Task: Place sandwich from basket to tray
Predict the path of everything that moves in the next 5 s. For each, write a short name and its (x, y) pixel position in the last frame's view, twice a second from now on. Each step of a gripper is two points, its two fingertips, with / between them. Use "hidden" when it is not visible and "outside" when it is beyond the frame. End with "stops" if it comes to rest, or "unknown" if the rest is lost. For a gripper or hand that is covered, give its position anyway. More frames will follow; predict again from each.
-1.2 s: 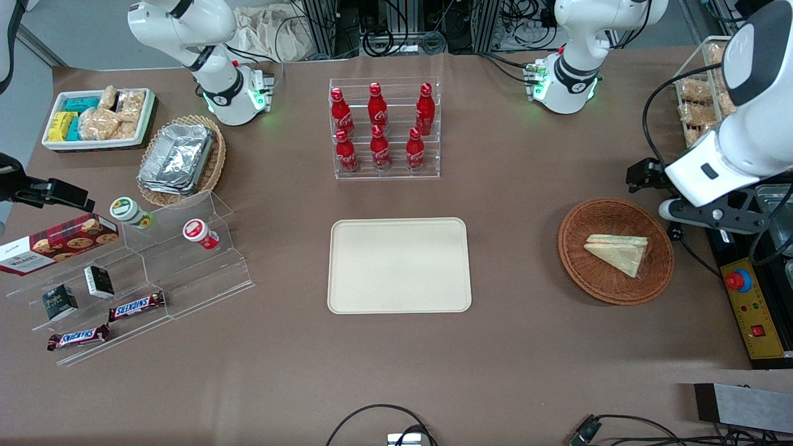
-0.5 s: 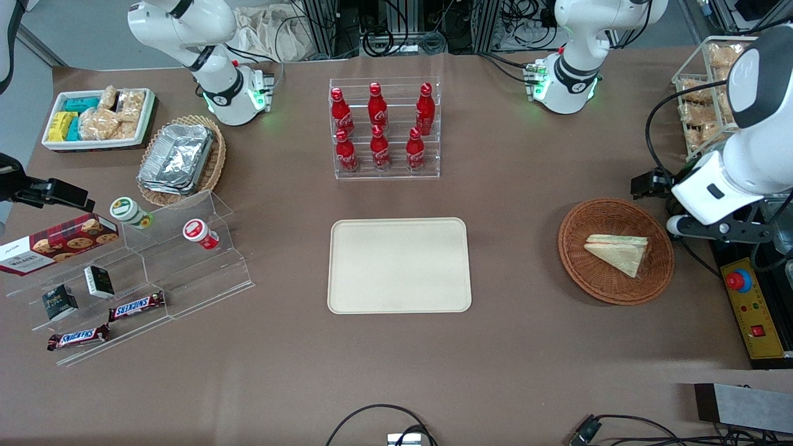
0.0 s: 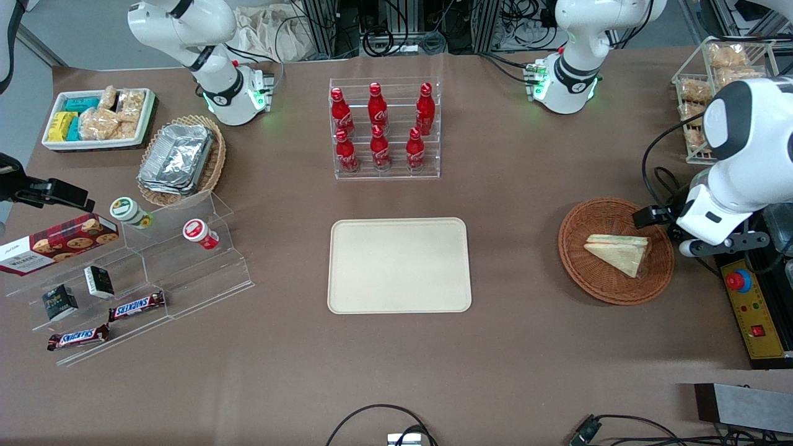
triangular sandwich: (618, 253) (618, 253) (618, 252) (617, 250) (622, 249) (627, 248) (621, 244) (539, 236) (476, 238) hidden hidden
gripper: (638, 225)/(680, 219) (635, 241)/(664, 222) (634, 251)/(656, 227) (626, 254)/(644, 229) (617, 265)/(628, 245) (622, 265)/(627, 254) (637, 251)/(644, 246) (531, 237)/(540, 234) (456, 257)/(464, 256) (444, 259)/(455, 258) (433, 265)/(466, 262)

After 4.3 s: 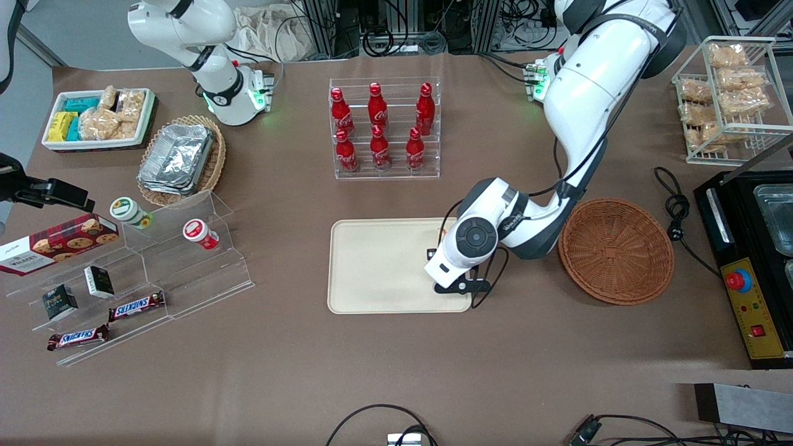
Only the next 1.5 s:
gripper: (446, 258)/(453, 258) (437, 260)/(462, 259) (460, 269)/(498, 263) (532, 244)/(574, 239)

